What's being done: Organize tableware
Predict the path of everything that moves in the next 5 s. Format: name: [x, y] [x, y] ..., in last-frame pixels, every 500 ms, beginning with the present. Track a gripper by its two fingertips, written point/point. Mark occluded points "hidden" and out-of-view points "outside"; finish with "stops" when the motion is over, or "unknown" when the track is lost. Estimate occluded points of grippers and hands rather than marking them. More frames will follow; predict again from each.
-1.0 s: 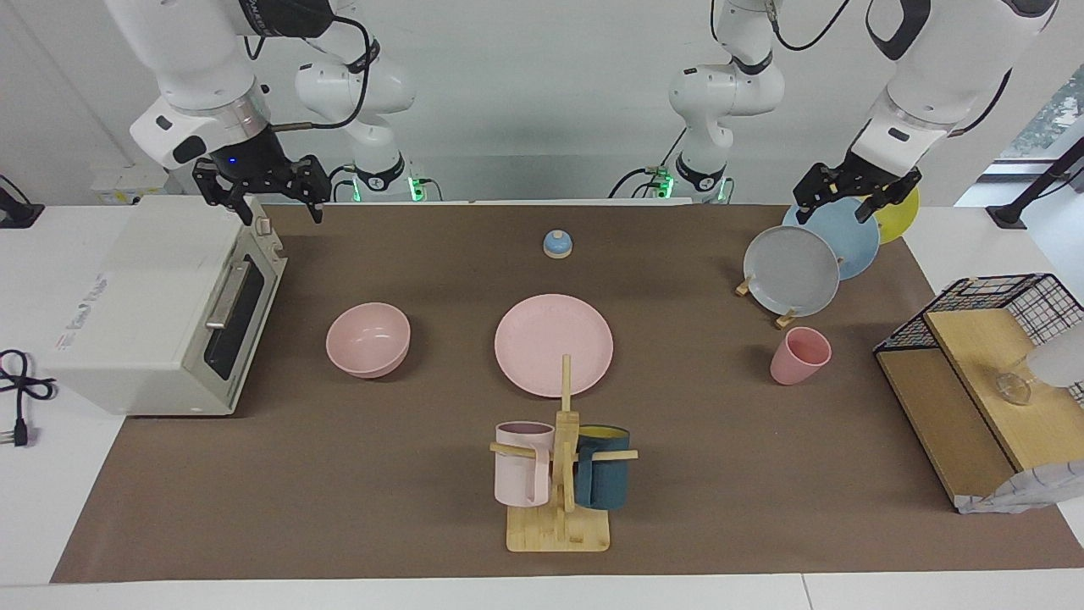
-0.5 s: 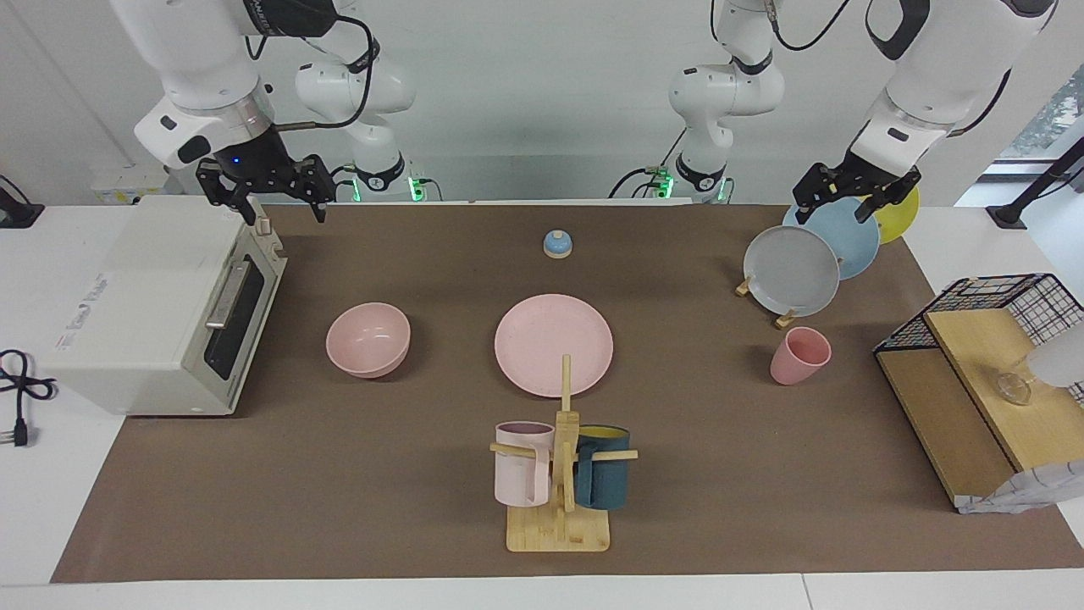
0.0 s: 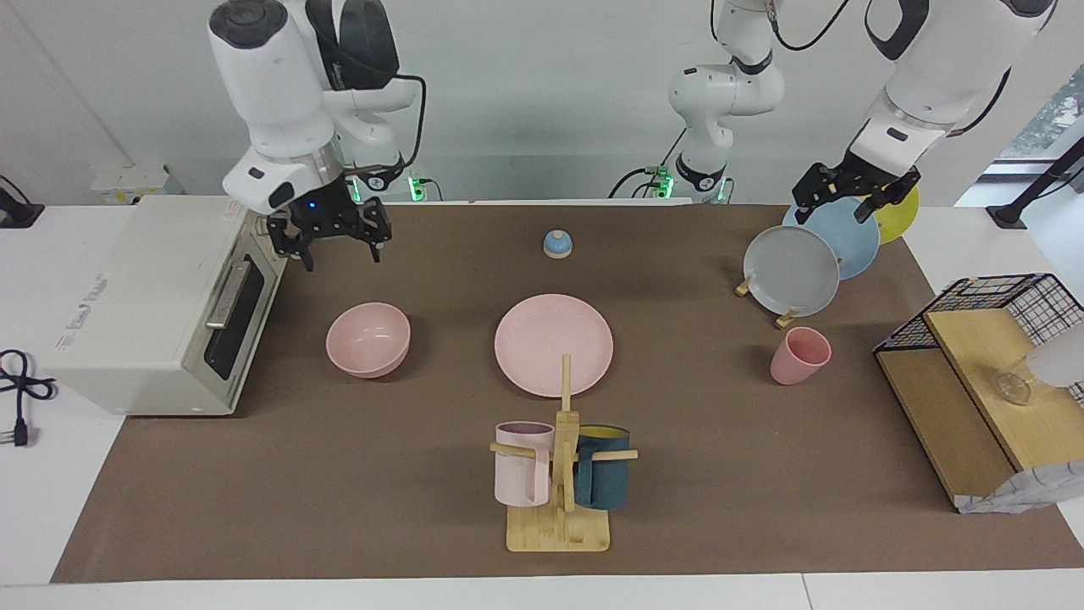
pink bowl: [368, 339] [368, 339] [368, 339] [374, 338] [432, 328] [549, 311] [557, 327] [552, 330] stops
robot's left gripper: [803, 220]/[858, 219] [776, 217]/[830, 217] [780, 216]/[834, 215] [782, 220]/[838, 218] [791, 222]/[846, 219] [788, 237]/[842, 235] [768, 335]/[817, 332] [760, 344]/[808, 340] [759, 344]/[801, 339] [767, 355]/[786, 353] [785, 344]/[788, 343]
robot's right gripper: [311, 265]/[372, 258] [365, 344]/[417, 335] [384, 345]/[426, 340] [404, 348]/[412, 347] [476, 313]/[479, 312] [590, 314]/[592, 313] [592, 329]/[595, 328] [586, 332]/[588, 332] [555, 332]/[590, 332] [353, 255]/[418, 254] [280, 240]/[344, 239]

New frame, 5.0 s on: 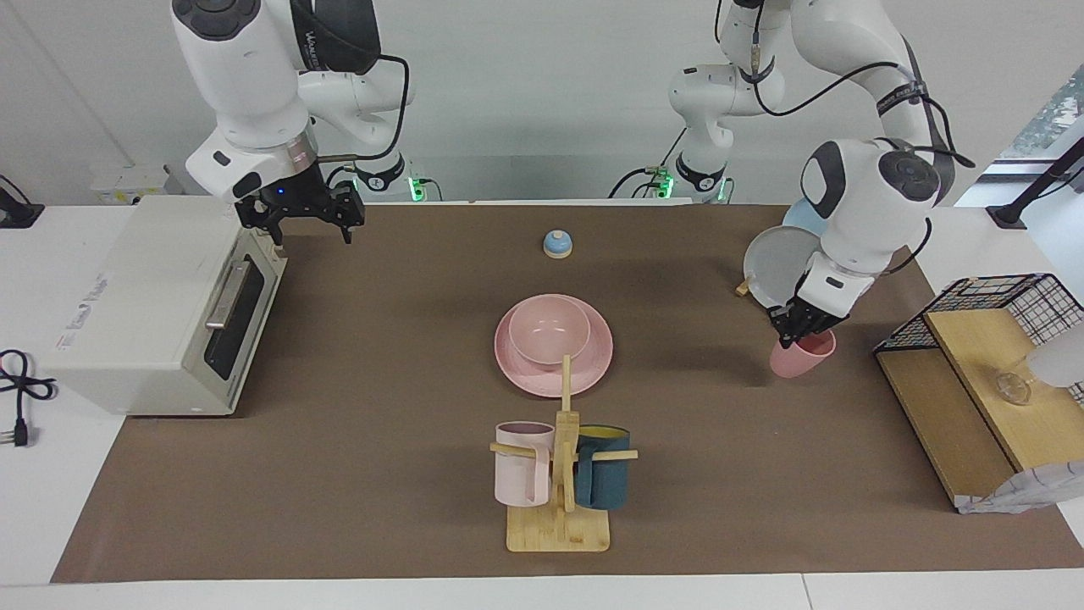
pink cup without handle: [801, 352] [662, 297] [574, 296] [551, 310] [546, 316] stops
robot's left gripper: [785, 347]/[788, 347] [656, 282]/[659, 281] [538, 298]/[541, 297] [529, 313]/[532, 312] [527, 319]/[529, 319] [523, 320]/[525, 319] [534, 330]/[568, 317] [594, 302]/[642, 283] [764, 242]/[819, 230] [777, 222]/[832, 216] [794, 206]/[850, 199]
robot's right gripper: [282, 239]/[346, 238] [250, 245]/[314, 240] [249, 241]/[313, 237] [242, 238]/[306, 235] stops

